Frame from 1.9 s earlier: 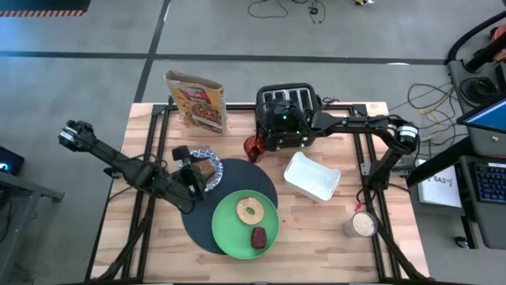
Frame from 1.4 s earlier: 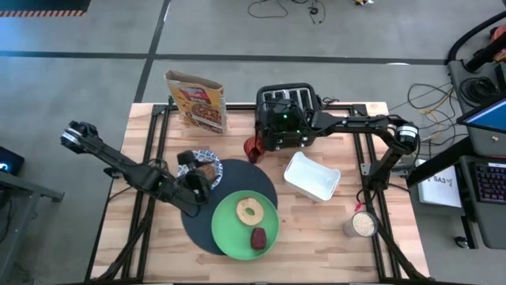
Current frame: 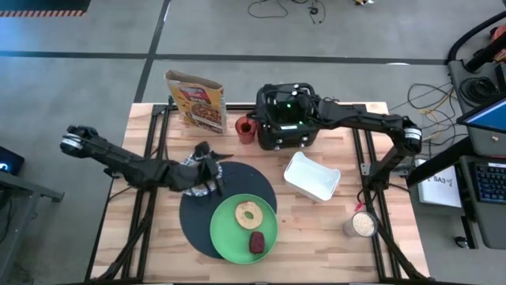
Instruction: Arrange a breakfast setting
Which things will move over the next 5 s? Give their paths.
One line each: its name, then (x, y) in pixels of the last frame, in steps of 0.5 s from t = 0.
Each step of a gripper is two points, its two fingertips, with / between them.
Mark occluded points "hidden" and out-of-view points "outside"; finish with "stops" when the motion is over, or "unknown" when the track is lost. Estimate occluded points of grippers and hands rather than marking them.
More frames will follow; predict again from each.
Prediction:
red cup: (246, 130) (246, 130) (246, 130) (246, 130) (246, 130) (246, 130) (246, 130) (247, 132) (250, 140) (252, 146) (252, 146)
black spoon: (249, 124) (247, 139) (244, 149) (239, 160) (235, 154) (235, 154) (235, 154) (235, 155) (235, 157) hidden hidden
robot's left gripper: (233, 157)/(237, 169) (245, 136)/(249, 146) (249, 145)/(249, 145) (244, 150)/(244, 150) (237, 163)/(237, 163) (228, 152)/(228, 152) (219, 146)/(219, 146) (213, 147)/(213, 147) (214, 148)/(214, 148) (214, 151)/(214, 151) (214, 156)/(214, 156)
robot's right gripper: (248, 115)/(248, 115) (246, 137)/(246, 137) (246, 142)/(246, 140) (252, 150)/(251, 139) (252, 160)/(253, 150) (247, 167)/(247, 158) (234, 174)/(234, 166) (233, 172)/(233, 170) (229, 172)/(229, 171) (224, 176)/(224, 175) (232, 173)/(232, 173)

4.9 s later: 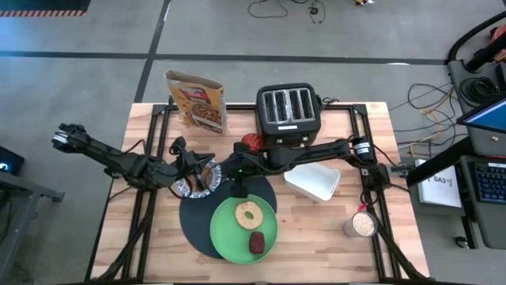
robot's left gripper: (214, 155)/(214, 155) (206, 148)/(206, 148) (192, 135)/(192, 135) (191, 135)/(191, 135) (191, 135)/(191, 135) (191, 135)/(191, 135) (190, 135)/(190, 135) (207, 157)/(207, 157) (223, 164)/(223, 164) (229, 162)/(229, 162) (224, 160)/(229, 165)
robot's right gripper: (226, 173)/(226, 172) (236, 165)/(235, 164) (232, 166)/(231, 159) (230, 168)/(228, 161) (231, 166)/(230, 159) (232, 165)/(230, 158) (234, 168)/(231, 162) (250, 165)/(249, 159) (265, 165)/(264, 161) (283, 164)/(283, 160) (287, 164)/(286, 160)

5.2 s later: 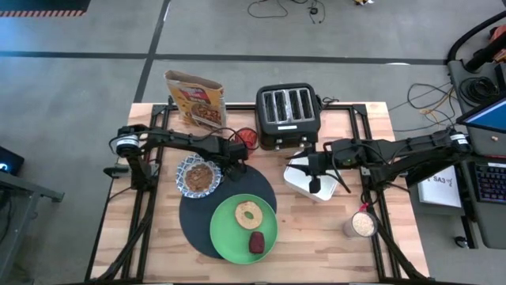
black spoon: (228, 164) (227, 164) (226, 164) (226, 164) (224, 160) (219, 152) (210, 177) (205, 198) (217, 203) stops
robot's left gripper: (224, 160)/(229, 166) (225, 162)/(228, 165) (226, 163)/(227, 164) (226, 163)/(227, 163) (225, 157)/(225, 157) (225, 143)/(225, 144) (225, 177)/(225, 177) (213, 195)/(213, 195) (215, 199)/(217, 200) (213, 194)/(215, 197) (209, 199)/(211, 203)

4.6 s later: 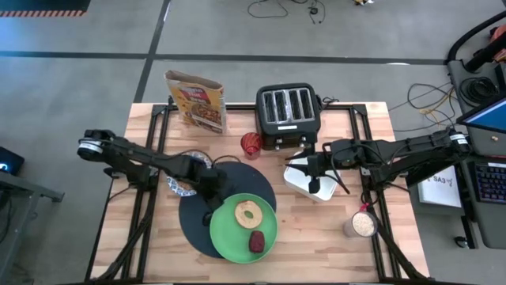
blue patterned bowl of cereal: (189, 173) (189, 173) (189, 173) (189, 173) (190, 175) (196, 179) stops
green plate: (244, 229) (244, 229) (244, 229) (244, 229) (244, 229) (244, 229) (244, 229) (244, 229) (245, 228) (252, 226) (260, 224)
bagel half: (248, 215) (248, 215) (248, 215) (248, 215) (248, 215) (248, 215) (248, 215) (248, 215) (249, 214) (254, 213) (259, 211)
dark red food piece: (257, 242) (257, 242) (257, 242) (257, 242) (257, 242) (257, 242) (257, 242) (257, 242) (259, 242) (267, 239) (276, 236)
robot's left gripper: (213, 195)/(215, 198) (209, 200)/(210, 204) (195, 188)/(197, 192) (193, 188)/(197, 198) (196, 189)/(198, 195) (205, 197)/(206, 199) (204, 198)/(206, 204) (211, 196)/(212, 204) (212, 201)/(213, 205) (210, 206)/(210, 210) (209, 209)/(209, 214)
robot's right gripper: (286, 164)/(286, 160) (286, 164)/(286, 160) (285, 163)/(285, 159) (285, 163)/(285, 160) (285, 163)/(285, 160) (285, 163)/(285, 160) (285, 163)/(285, 160) (285, 172)/(285, 169) (270, 200)/(271, 194) (265, 208)/(267, 203) (274, 198)/(274, 198)

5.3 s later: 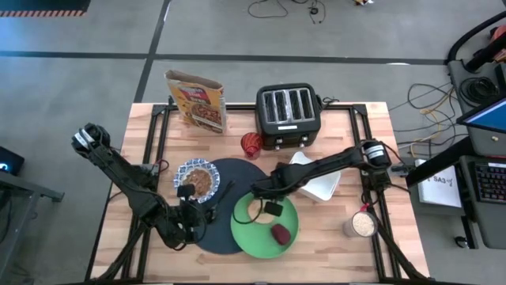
robot's left gripper: (209, 209)/(209, 214) (208, 212)/(208, 216) (205, 228)/(205, 233) (222, 203)/(222, 207) (199, 170)/(199, 175) (197, 170)/(197, 174) (197, 156)/(198, 160) stops
robot's right gripper: (274, 191)/(274, 191) (272, 192)/(274, 186) (264, 196)/(264, 190) (268, 192)/(267, 188) (301, 176)/(300, 174) (323, 167)/(323, 165) (319, 177)/(319, 174) stops

